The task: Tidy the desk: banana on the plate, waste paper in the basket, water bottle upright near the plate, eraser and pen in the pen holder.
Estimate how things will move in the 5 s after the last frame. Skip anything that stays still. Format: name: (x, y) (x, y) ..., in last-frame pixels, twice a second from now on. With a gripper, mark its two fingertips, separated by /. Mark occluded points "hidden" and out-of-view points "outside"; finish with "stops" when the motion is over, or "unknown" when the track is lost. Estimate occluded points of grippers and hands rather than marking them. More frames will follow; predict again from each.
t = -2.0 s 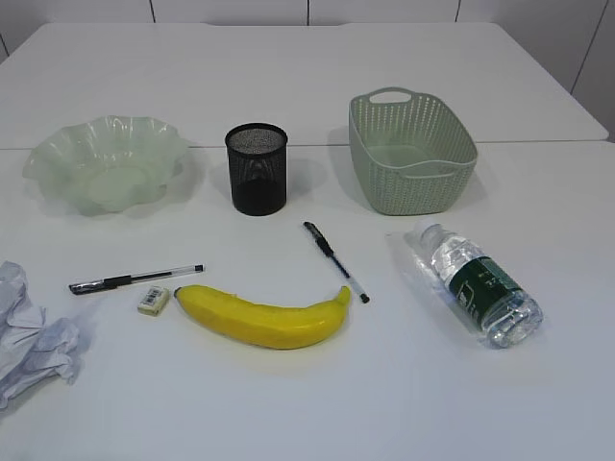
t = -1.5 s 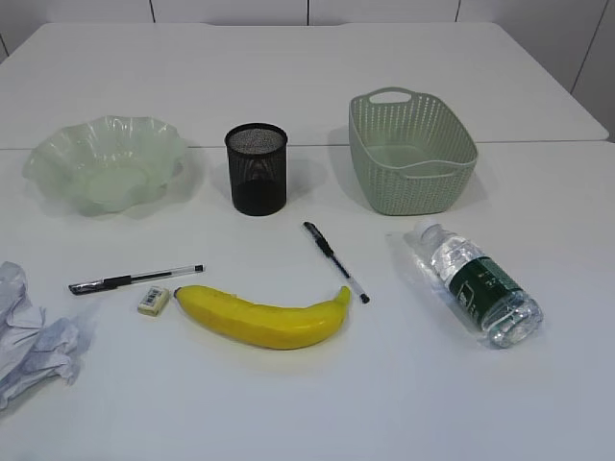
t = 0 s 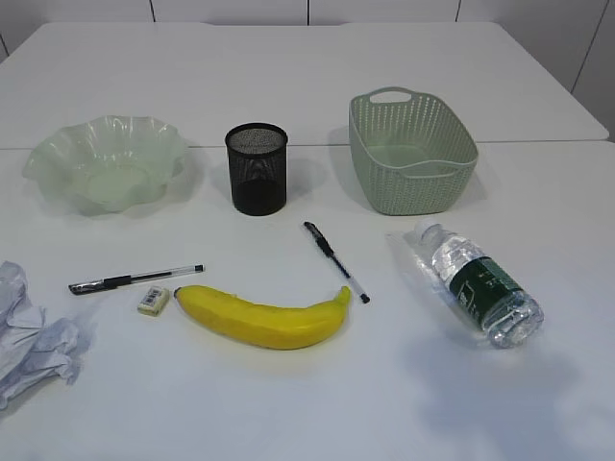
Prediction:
yellow banana: (262, 319) (262, 319) (262, 319) (262, 319) (262, 319) (262, 319) (262, 319) (264, 318) (268, 317) (284, 310) (279, 287)
robot's right gripper: outside (525, 187)/(577, 148) (429, 218)/(459, 177) (326, 263)/(344, 220) (328, 291)/(336, 244) (309, 323)/(316, 278) (302, 354)/(306, 308) (296, 348)/(299, 306) (297, 358)/(300, 317) (298, 355)/(300, 329) (291, 341)/(294, 315)

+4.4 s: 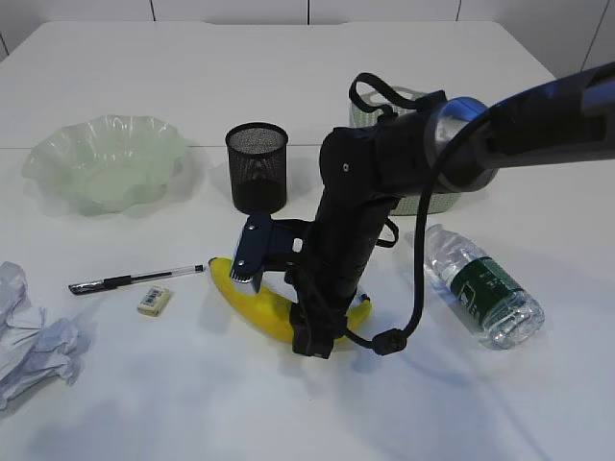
yellow banana: (283, 309) (281, 296) (288, 261) (328, 247) (326, 215) (297, 190) (285, 177) (273, 163) (272, 151) (272, 142) (272, 136)
robot's left gripper: outside outside outside outside outside (27, 127)/(37, 123) (134, 132)/(140, 133) (217, 180)/(225, 177) (244, 136)/(248, 127) (261, 118)/(266, 107) (292, 120)/(299, 111)
robot's right gripper: (297, 353)/(299, 326) (295, 351)/(298, 325) (286, 287)/(293, 260) (359, 326)/(365, 290) (351, 302)/(362, 263) (309, 283)/(322, 245) (292, 274)/(307, 237) (287, 261)/(302, 224) (286, 248)/(301, 211) (285, 243)/(301, 207) (285, 238)/(301, 202)

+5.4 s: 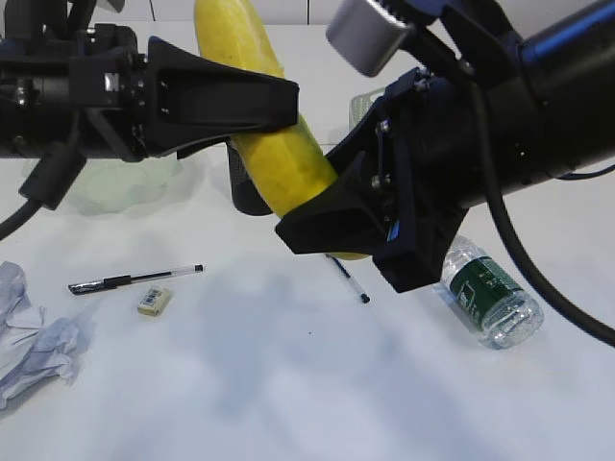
yellow banana: (272, 132) (268, 129) (266, 127) (264, 124) (239, 106) (159, 89) (78, 80) (53, 70) (76, 66) (103, 89) (114, 112)
robot's left gripper: (297, 115)/(300, 107) (297, 115)/(300, 106) (298, 120)/(301, 115) (297, 120)/(301, 116) (266, 80)/(276, 80) (180, 85)/(195, 85) (91, 80)/(115, 82) (53, 61)/(81, 64) (87, 64)/(112, 67) (116, 87)/(138, 96) (126, 116)/(142, 131)
robot's right gripper: (286, 236)/(301, 200) (285, 235)/(301, 197) (294, 234)/(317, 179) (394, 271)/(419, 214) (487, 295)/(522, 244) (539, 293)/(579, 242) (595, 349)/outside (607, 331)/outside (603, 316)/outside (605, 314)/outside (601, 318)/outside

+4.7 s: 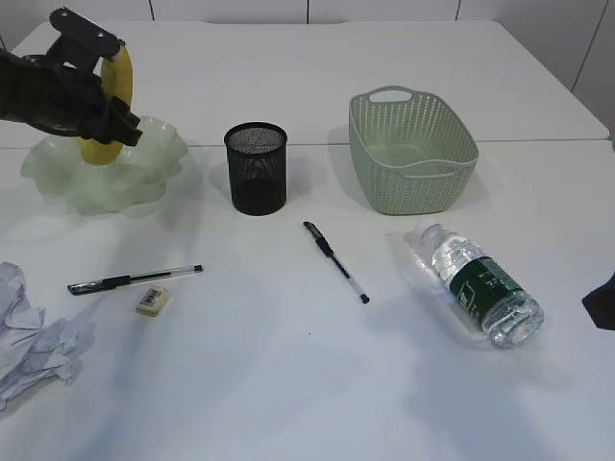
yellow banana: (111, 106) (117, 117) (104, 117) (98, 142) stops
pale green wavy plate: (106, 162) (106, 162) (106, 162) (104, 159) (104, 150) stops
robot's left gripper: (123, 107)/(142, 119) (127, 117)/(142, 134) (111, 117)/(128, 137) (109, 114)/(134, 145) (108, 113)/(134, 144) (110, 98)/(139, 126) (100, 84)/(133, 108) (57, 68)/(94, 97) (6, 106)/(49, 132) outside outside
robot's right gripper: (602, 317)/outside (602, 318)/outside (603, 317)/outside (605, 318)/outside (605, 318)/outside (605, 317)/outside (606, 317)/outside (606, 317)/outside outside outside outside

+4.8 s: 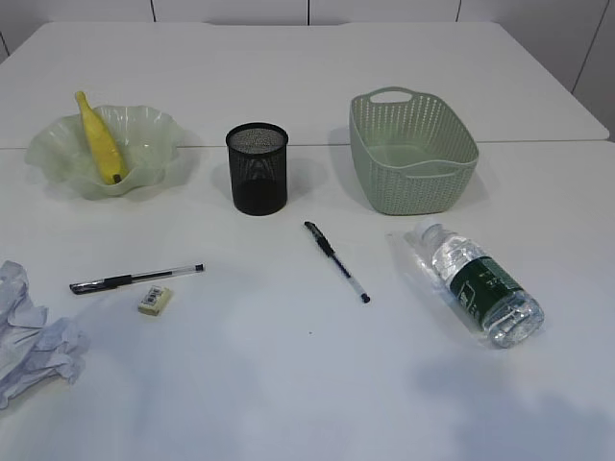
robot's left gripper: outside outside outside outside outside outside outside/(11, 319) outside/(24, 338) outside/(16, 340) (7, 330)/(8, 331) (13, 321)/(14, 321)

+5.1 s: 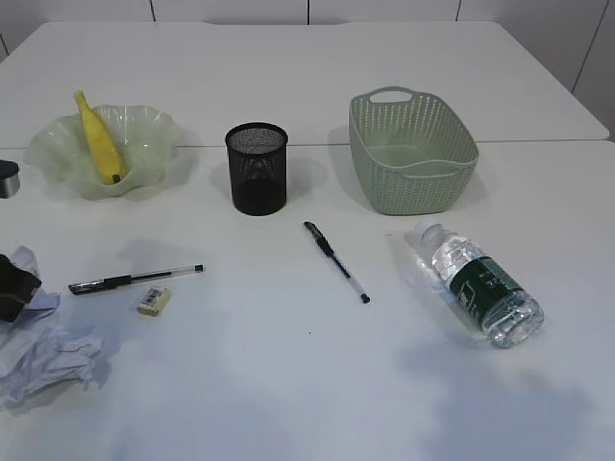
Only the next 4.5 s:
crumpled white paper: (37, 337) (41, 315) (66, 280) (114, 220) (199, 162) (292, 123) (358, 96) (398, 81) (406, 87) (413, 96)
robot's left gripper: (12, 313)/(12, 314) (14, 292)/(15, 292) (26, 266)/(26, 266) (76, 228)/(77, 228) (190, 136)/(190, 136) (287, 105)/(287, 105) (347, 72)/(347, 72) (392, 60)/(393, 60) (398, 74)/(398, 74) (398, 83)/(401, 83)

